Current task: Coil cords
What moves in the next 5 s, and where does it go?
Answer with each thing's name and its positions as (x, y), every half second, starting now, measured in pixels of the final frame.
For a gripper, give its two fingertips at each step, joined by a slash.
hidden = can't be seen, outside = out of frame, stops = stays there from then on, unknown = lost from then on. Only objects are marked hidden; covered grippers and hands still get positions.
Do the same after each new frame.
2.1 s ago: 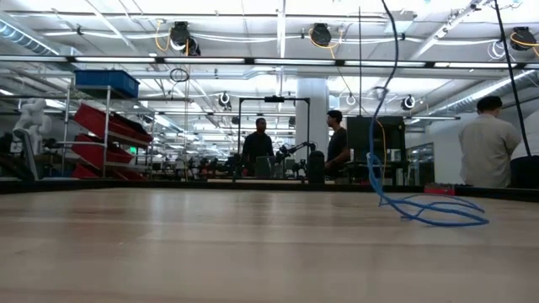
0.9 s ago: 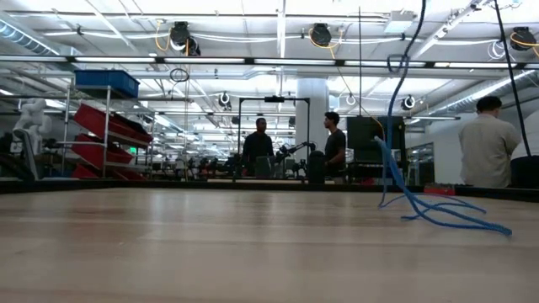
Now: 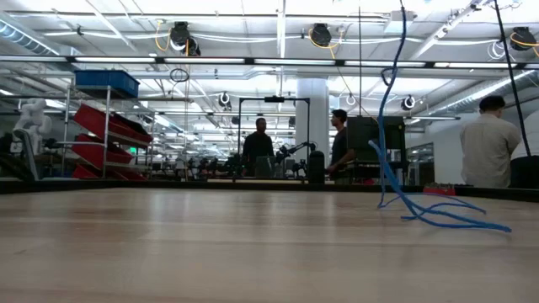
blue cord: (409, 166) (406, 166) (438, 142) (397, 129) (324, 102) (340, 104) (368, 108) (384, 110) (391, 112) (398, 113) (383, 111)

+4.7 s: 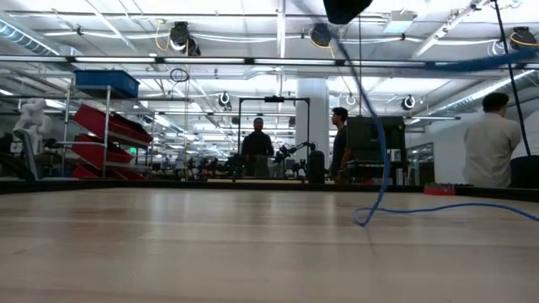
blue cord: (400, 114) (375, 109) (349, 105) (356, 119) (429, 133) (448, 141) (451, 149) (425, 162) (406, 167) (422, 165) (452, 185)

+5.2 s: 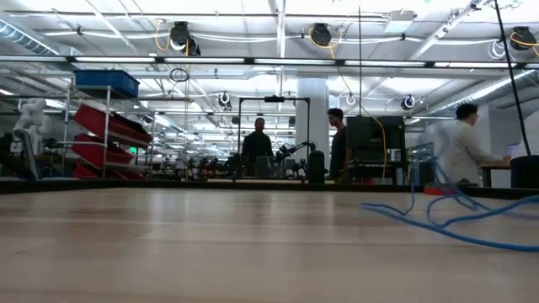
blue cord: (459, 210) (459, 164) (459, 164) (459, 167) (463, 185) (484, 198) (483, 210) (467, 212) (475, 206) (477, 196) (469, 190)

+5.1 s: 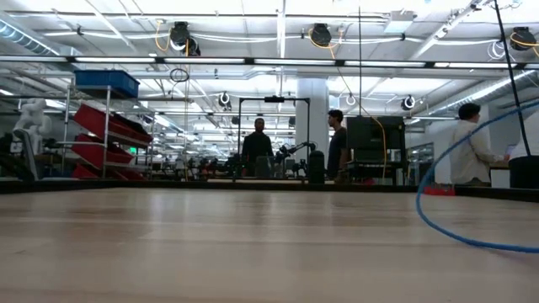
blue cord: (467, 189) (455, 164) (455, 151) (448, 166) (413, 151) (404, 141) (396, 170) (341, 177) (312, 181) (303, 189) (306, 185)

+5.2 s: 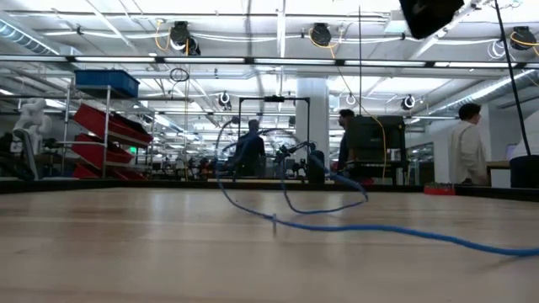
blue cord: (307, 183) (292, 180) (277, 177) (274, 177) (277, 178) (281, 182) (339, 161) (399, 141) (408, 145) (415, 144) (419, 134)
right gripper: outside outside (241, 78)/(244, 58) (237, 58)/(246, 31) (210, 73)/(217, 45) (223, 102)/(222, 87) (287, 65)/(282, 57) (340, 17)/(335, 8) outside outside outside

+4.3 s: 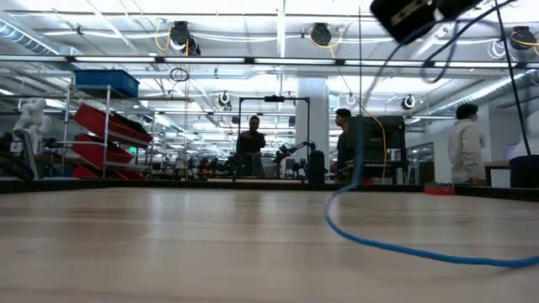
blue cord: (413, 147) (417, 138) (409, 132) (349, 138) (303, 142) (287, 147) (283, 151) (272, 148) (259, 157) (282, 135) (211, 177)

